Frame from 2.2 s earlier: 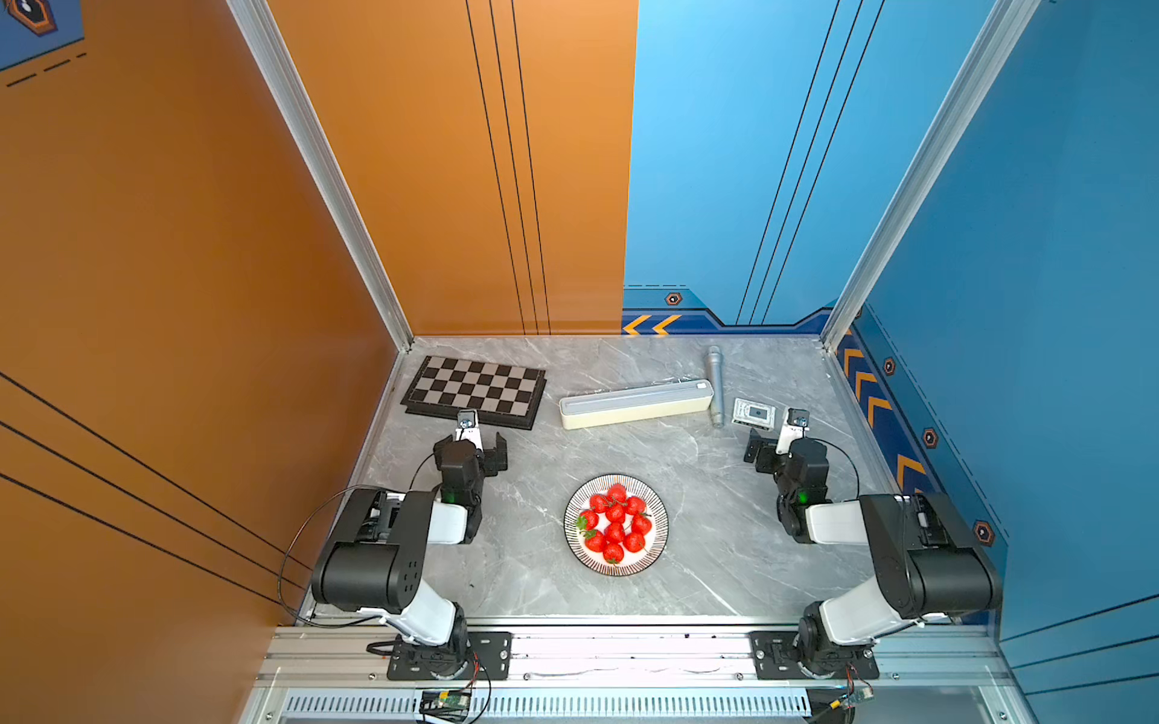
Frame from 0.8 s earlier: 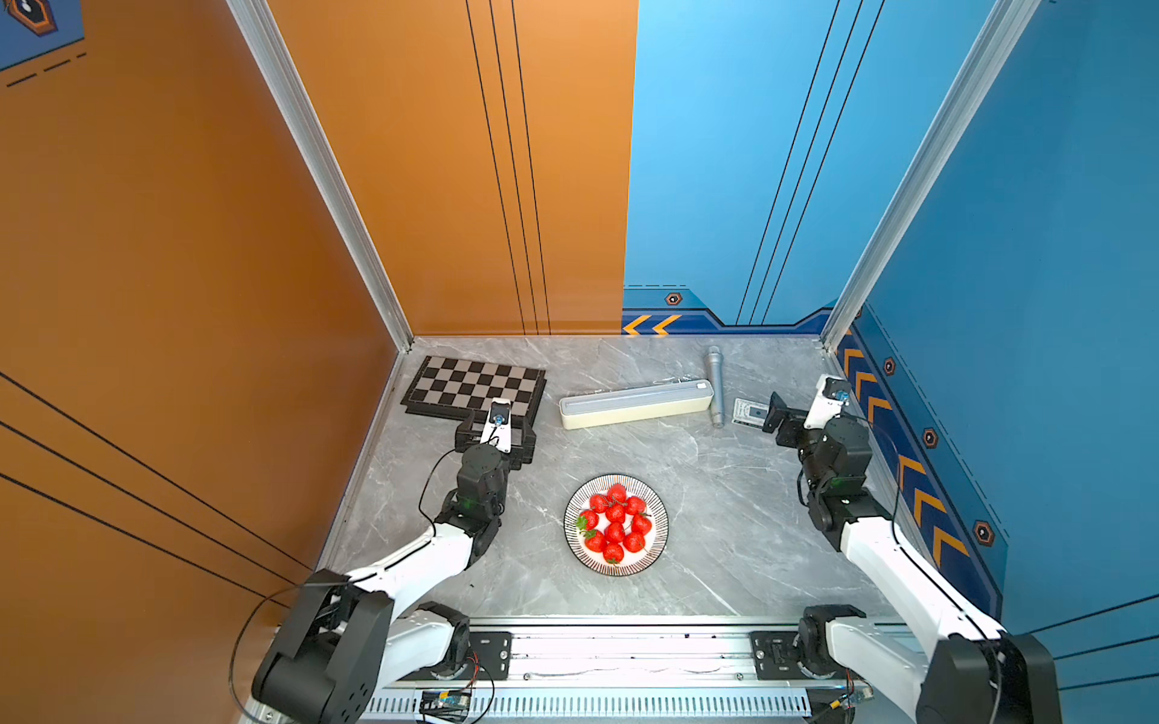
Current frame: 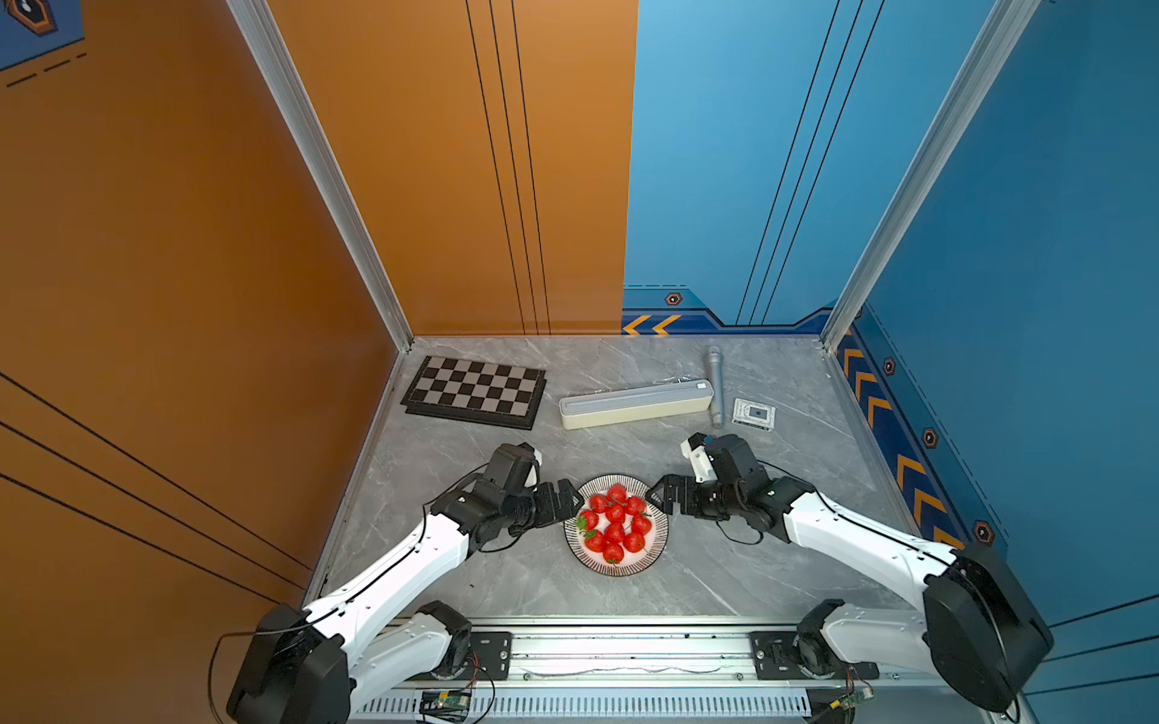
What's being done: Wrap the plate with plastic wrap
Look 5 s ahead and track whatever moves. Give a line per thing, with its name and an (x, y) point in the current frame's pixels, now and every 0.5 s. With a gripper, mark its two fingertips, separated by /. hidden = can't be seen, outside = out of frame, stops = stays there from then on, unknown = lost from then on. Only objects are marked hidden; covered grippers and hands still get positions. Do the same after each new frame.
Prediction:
plate of strawberries: (616, 525) (620, 521) (627, 503) (630, 489) stops
long plastic wrap dispenser: (634, 404) (634, 404) (634, 404) (634, 404) (634, 404) (634, 405) (634, 411) (634, 427) stops
robot's left gripper: (544, 515)/(582, 501) (579, 542)/(612, 519) (593, 512)/(626, 491) (563, 480)/(597, 461) (535, 401)/(567, 386) (544, 406)/(574, 389) (559, 413)/(588, 396) (546, 417)/(577, 400) (553, 402)/(579, 392) (573, 408)/(591, 399) (582, 406)/(590, 402)
robot's right gripper: (647, 497)/(681, 503) (627, 512)/(661, 522) (637, 489)/(670, 503) (669, 466)/(702, 479) (709, 380)/(743, 379) (680, 373)/(711, 376) (675, 393)/(706, 397) (674, 400)/(705, 402) (684, 407)/(715, 405) stops

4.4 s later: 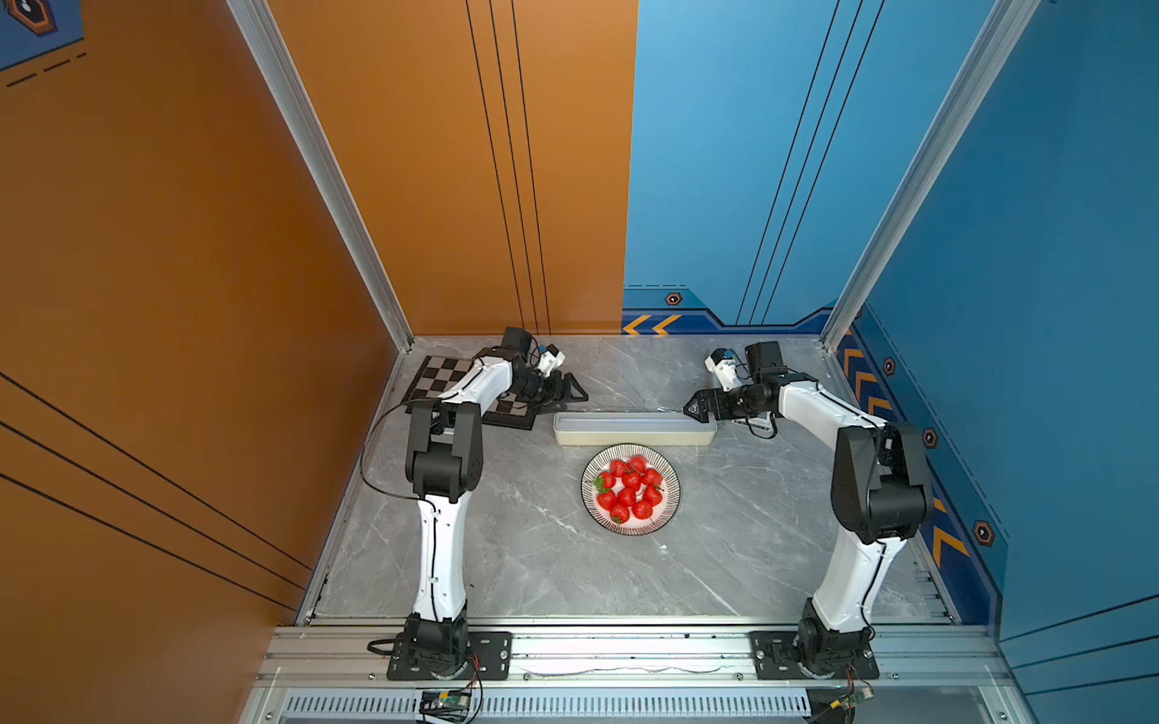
clear plastic wrap sheet: (634, 409) (634, 409) (634, 409) (634, 409) (634, 409) (636, 402) (636, 397) (636, 396) (638, 392) stops
robot's left gripper: (568, 407)/(588, 398) (582, 406)/(590, 402) (580, 409)/(588, 406) (582, 410)/(583, 409) (583, 408)/(583, 408) (581, 399)/(581, 399) (580, 392)/(581, 392) (580, 387)/(580, 387) (584, 386)/(584, 386) (585, 383)/(586, 383) (583, 376)/(584, 376)
robot's right gripper: (685, 410)/(715, 407) (686, 412)/(716, 409) (683, 411)/(711, 404) (680, 414)/(701, 407) (686, 410)/(689, 409) (690, 398)/(691, 398) (692, 397)/(693, 396) (694, 388)/(695, 388) (699, 383)/(699, 383) (703, 377)/(704, 377) (706, 371)/(706, 371)

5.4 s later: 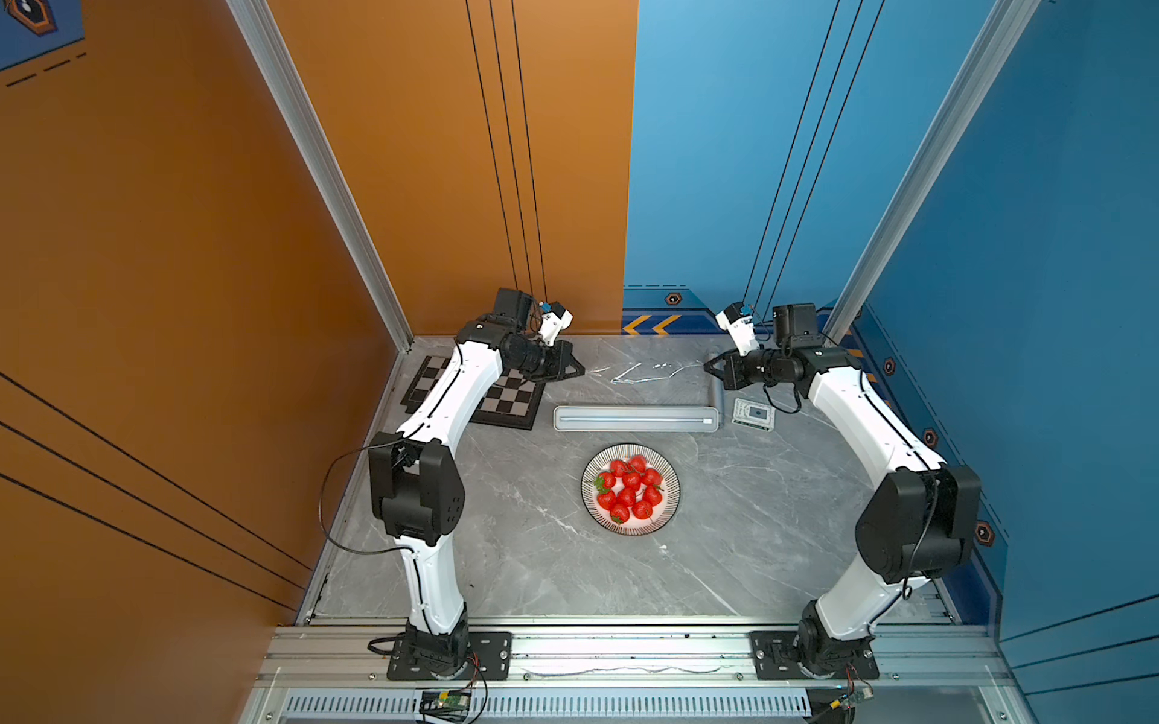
clear plastic wrap sheet: (643, 386) (643, 380) (645, 373) (645, 371) (645, 368) (645, 363) (645, 357) (645, 358) (645, 366) (645, 376) (645, 378)
robot's left gripper: (583, 371)/(584, 371) (584, 362)/(584, 361) (584, 347)/(584, 347) (583, 340)/(583, 340) (582, 329)/(582, 329) (582, 318)/(582, 318) (580, 308)/(580, 308) (579, 301)/(580, 301) (576, 332)/(577, 332) (585, 357)/(586, 357) (588, 351)/(589, 351)
robot's right gripper: (706, 367)/(707, 366) (708, 354)/(709, 354) (714, 341)/(715, 341) (715, 337)/(716, 337) (717, 327)/(718, 327) (719, 317)/(720, 317) (722, 306)/(723, 305) (724, 299)/(724, 298) (728, 329)/(729, 329) (727, 352)/(727, 352) (732, 349)/(733, 349)

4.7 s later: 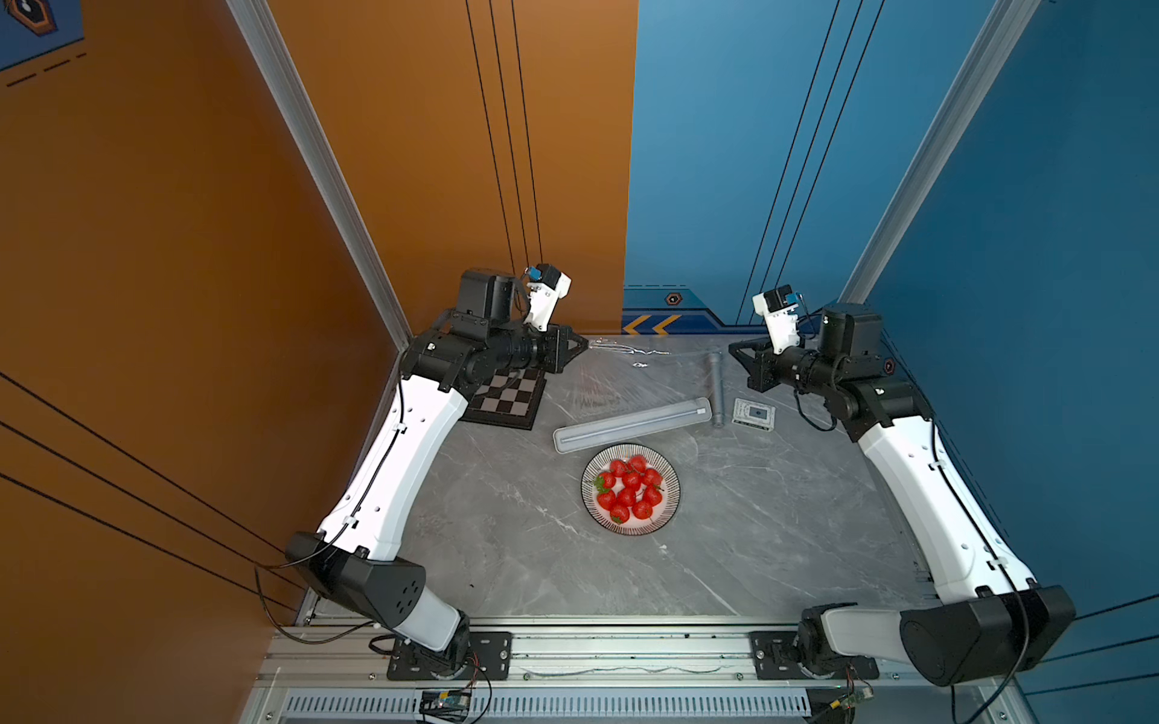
clear plastic wrap sheet: (645, 380) (645, 376) (641, 371) (636, 367) (633, 369) (636, 400) (638, 443) (639, 470) (639, 482) stops
robot's left gripper: (587, 345)/(587, 345) (583, 342)/(583, 342) (578, 323)/(579, 323) (572, 311)/(572, 311) (571, 315)/(571, 315) (585, 406)/(585, 406) (593, 497)/(594, 497) (595, 545)/(596, 545) (600, 553)/(600, 553) (596, 556)/(597, 556) (594, 539)/(595, 539)
robot's right gripper: (730, 348)/(731, 348) (733, 341)/(733, 341) (731, 323)/(732, 322) (719, 316)/(720, 316) (712, 313)/(713, 313) (715, 384)/(715, 384) (716, 461)/(716, 461) (722, 504)/(723, 504) (725, 524)/(726, 524) (714, 522)/(715, 522) (691, 498)/(692, 498)

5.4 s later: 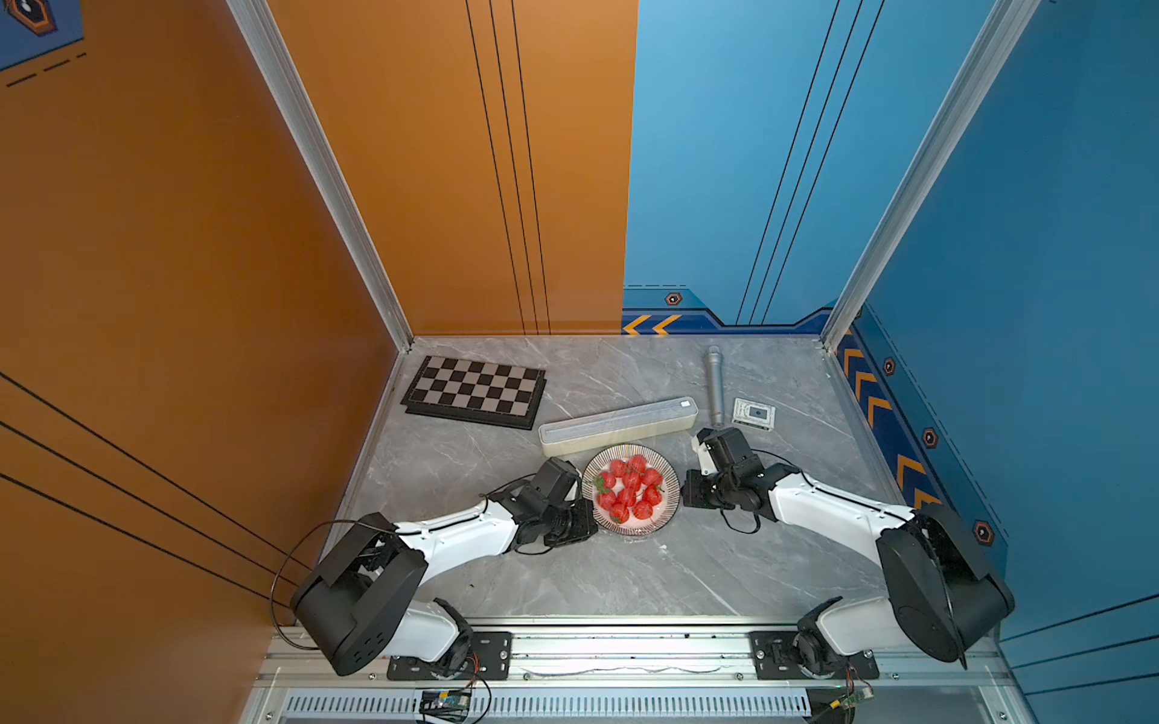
robot's left gripper: (596, 529)/(596, 529) (576, 520)/(584, 517) (556, 503)/(585, 488) (572, 496)/(600, 480) (583, 494)/(610, 479) (574, 500)/(602, 485) (585, 534)/(612, 513) (600, 538)/(626, 515) (610, 528)/(634, 505) (576, 513)/(601, 489) (570, 487)/(597, 464)
robot's right gripper: (682, 492)/(683, 492) (685, 481)/(704, 485) (675, 482)/(708, 500) (643, 482)/(674, 500) (652, 475)/(685, 494) (646, 506)/(677, 532) (627, 496)/(655, 524) (632, 488)/(660, 516) (682, 475)/(711, 502) (673, 469)/(704, 488) (650, 456)/(681, 473)

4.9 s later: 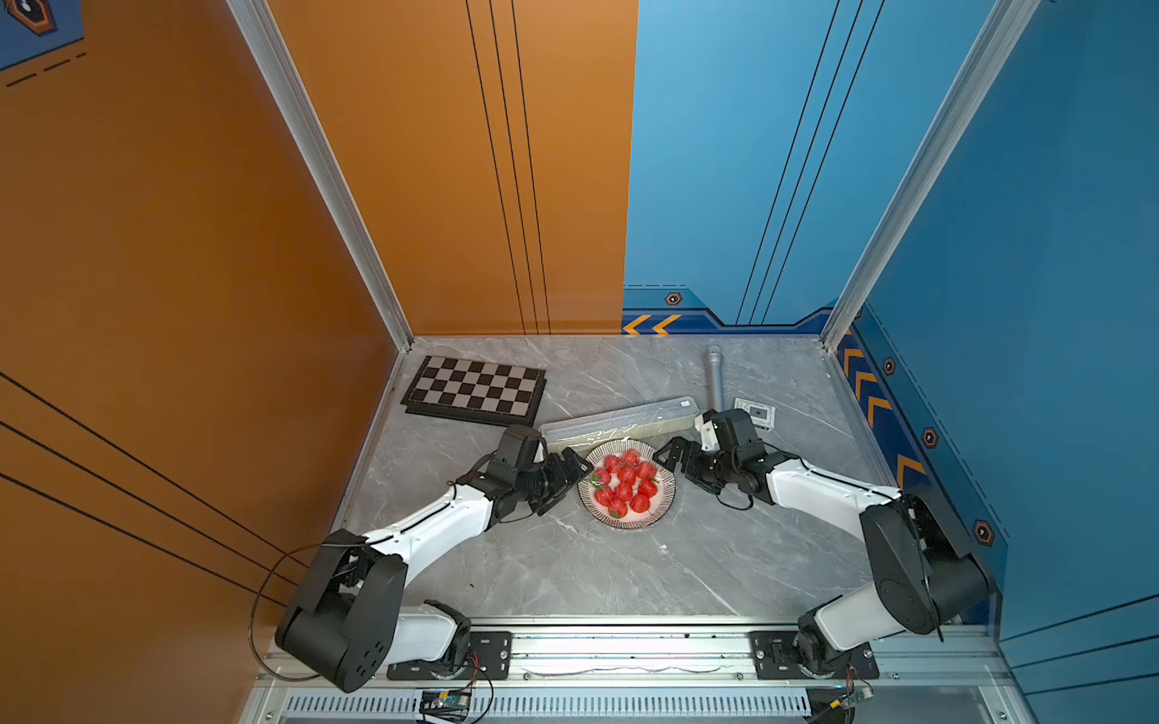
robot's left gripper: (566, 493)/(592, 468) (572, 481)/(604, 462) (575, 483)/(607, 465) (586, 489)/(618, 473) (591, 495)/(625, 480) (542, 474)/(575, 453) (516, 461)/(541, 439) (525, 448)/(545, 428) stops
robot's right gripper: (654, 458)/(685, 475) (645, 453)/(676, 468) (641, 457)/(672, 471) (635, 464)/(668, 477) (646, 472)/(679, 487) (710, 404)/(740, 403) (697, 396)/(710, 377) (693, 414)/(696, 395) (685, 409)/(687, 395) stops

